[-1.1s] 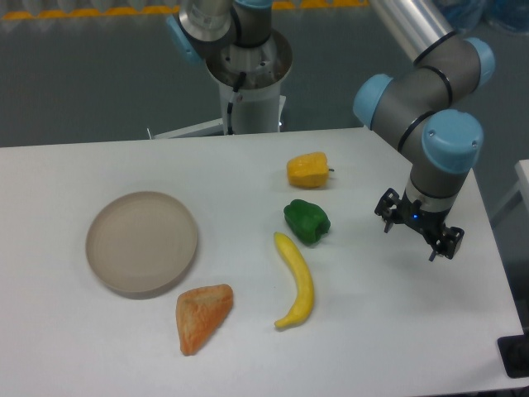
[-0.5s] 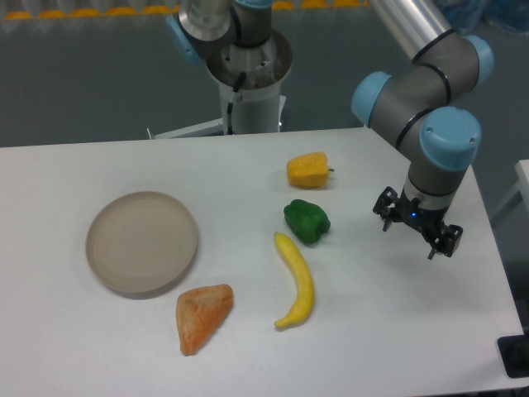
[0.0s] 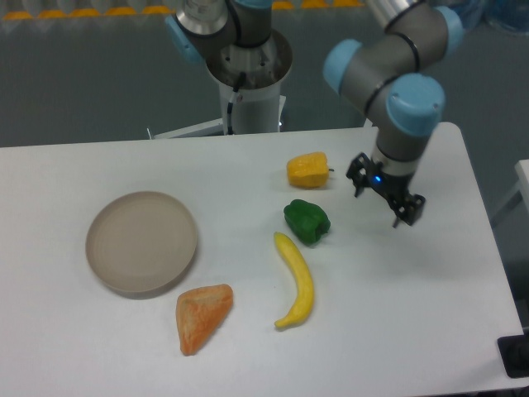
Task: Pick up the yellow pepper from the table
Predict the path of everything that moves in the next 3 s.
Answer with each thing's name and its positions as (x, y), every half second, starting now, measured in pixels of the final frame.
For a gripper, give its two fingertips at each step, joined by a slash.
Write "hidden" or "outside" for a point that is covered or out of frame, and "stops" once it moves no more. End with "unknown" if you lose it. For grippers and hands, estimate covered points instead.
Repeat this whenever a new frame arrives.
yellow bell pepper: (308, 170) (308, 170) (308, 170) (308, 170) (326, 167) (370, 182) (394, 203)
gripper: (397, 223)/(361, 196) (345, 190)/(325, 157) (324, 179)/(307, 146) (313, 179)/(298, 146) (326, 168)/(320, 157) (380, 169)/(371, 160) (406, 226)/(395, 218)

